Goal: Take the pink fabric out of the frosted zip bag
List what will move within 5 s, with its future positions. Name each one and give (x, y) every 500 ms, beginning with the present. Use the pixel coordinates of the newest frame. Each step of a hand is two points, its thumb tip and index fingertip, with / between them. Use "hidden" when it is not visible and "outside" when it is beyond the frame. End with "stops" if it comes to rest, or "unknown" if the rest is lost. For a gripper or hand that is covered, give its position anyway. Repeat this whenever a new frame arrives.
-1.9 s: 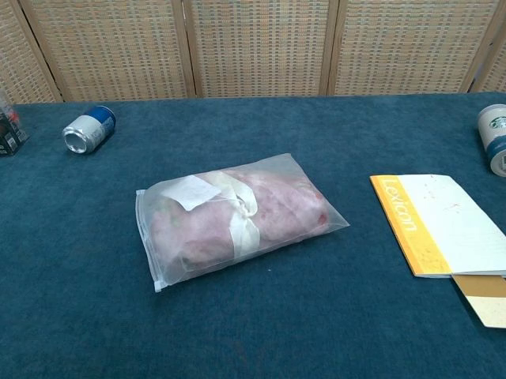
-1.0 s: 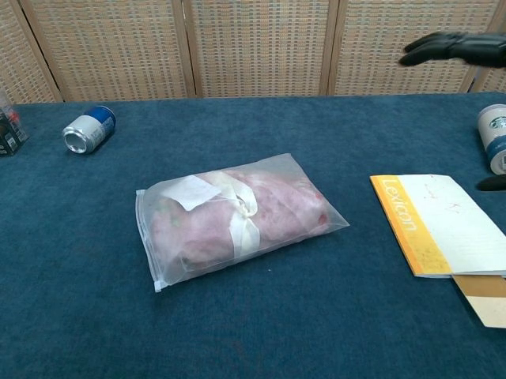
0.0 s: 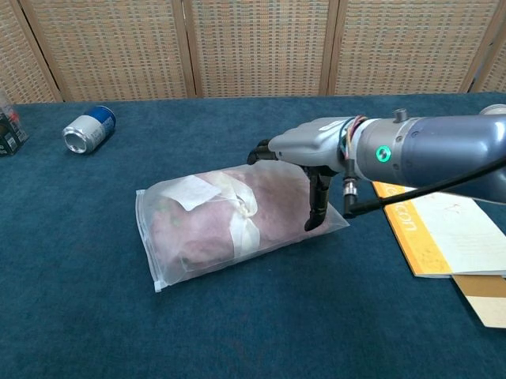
pink floral fabric: (235, 219) (234, 218) (232, 220) (228, 210) (219, 151) (201, 123) (196, 116) (199, 112) (204, 109) (210, 112) (223, 136)
frosted zip bag: (232, 219) (232, 218) (229, 219) (225, 208) (217, 149) (196, 120) (188, 114) (189, 110) (193, 105) (200, 107) (213, 131)
left robot hand: outside outside outside outside outside outside (77, 90)/(100, 39) (89, 98)/(127, 44) (106, 98)/(144, 48) (123, 104)/(153, 62) (138, 121)/(161, 92)
right robot hand: (307, 230)/(249, 163) (289, 235)/(236, 171) (273, 230)/(227, 173) (260, 209)/(238, 173) (252, 159)/(240, 117) (230, 136)/(224, 92) (222, 130)/(219, 88) (223, 127)/(220, 84) (222, 123)/(220, 81) (227, 126)/(224, 82) (242, 151)/(234, 103)

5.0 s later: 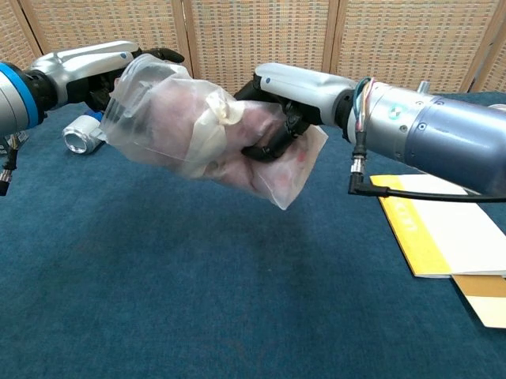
pink floral fabric: (223, 136) (211, 173) (230, 162) (245, 155) (251, 157) (253, 162) (253, 162) (250, 157) (242, 136) (171, 92) (84, 96)
frosted zip bag: (213, 131) (206, 173) (227, 162) (243, 156) (249, 158) (251, 162) (253, 164) (254, 164) (258, 154) (324, 136) (356, 123)
left robot hand: (138, 121)/(161, 92) (147, 146)/(167, 120) (178, 124)/(197, 98) (199, 111)/(218, 86) (206, 114)/(224, 88) (210, 119)/(227, 93) (211, 119)/(228, 94) (208, 119)/(224, 92) (203, 97)/(213, 69) (133, 33)/(136, 13) (49, 32)/(49, 8)
right robot hand: (242, 151)/(234, 103) (334, 197)/(289, 117) (402, 203)/(336, 156) (412, 216)/(339, 199) (337, 234)/(280, 238) (290, 236)/(251, 237) (280, 236)/(251, 237) (274, 235)/(262, 239) (287, 223)/(279, 227) (367, 177)/(358, 180) (403, 158)/(393, 160)

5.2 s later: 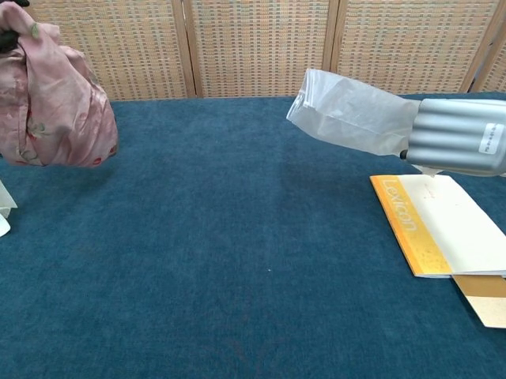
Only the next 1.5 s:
pink floral fabric: (49, 103) (53, 162) (50, 168) (50, 168)
frosted zip bag: (364, 118) (323, 157) (324, 189) (324, 189)
left robot hand: (16, 39)/(15, 12) (9, 75)/(8, 0) outside outside
right robot hand: (411, 154)/(402, 156) (483, 150)/(400, 105) (504, 130)/(443, 73) outside

